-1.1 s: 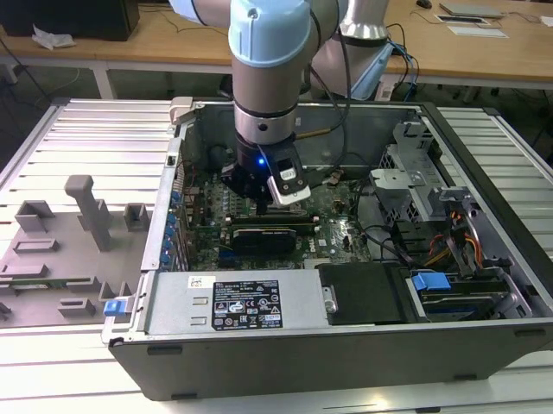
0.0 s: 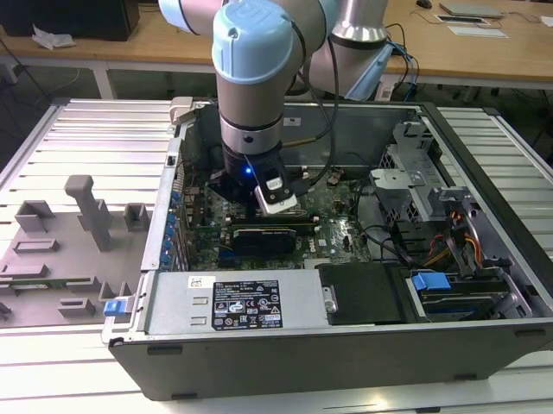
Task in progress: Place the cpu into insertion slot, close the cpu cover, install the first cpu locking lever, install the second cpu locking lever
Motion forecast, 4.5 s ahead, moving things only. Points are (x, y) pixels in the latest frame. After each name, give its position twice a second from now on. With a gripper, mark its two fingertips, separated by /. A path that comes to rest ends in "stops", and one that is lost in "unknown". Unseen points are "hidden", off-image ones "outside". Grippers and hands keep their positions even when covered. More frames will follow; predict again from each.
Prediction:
gripper: (251, 215)/(251, 215) (251, 215)/(251, 215) (251, 214)/(251, 214) (251, 215)/(251, 215) (251, 211)/(251, 211) (251, 203)/(251, 203) (257, 201)/(257, 201) (263, 203)/(262, 203) (277, 201)/(277, 201) (278, 194)/(278, 194)

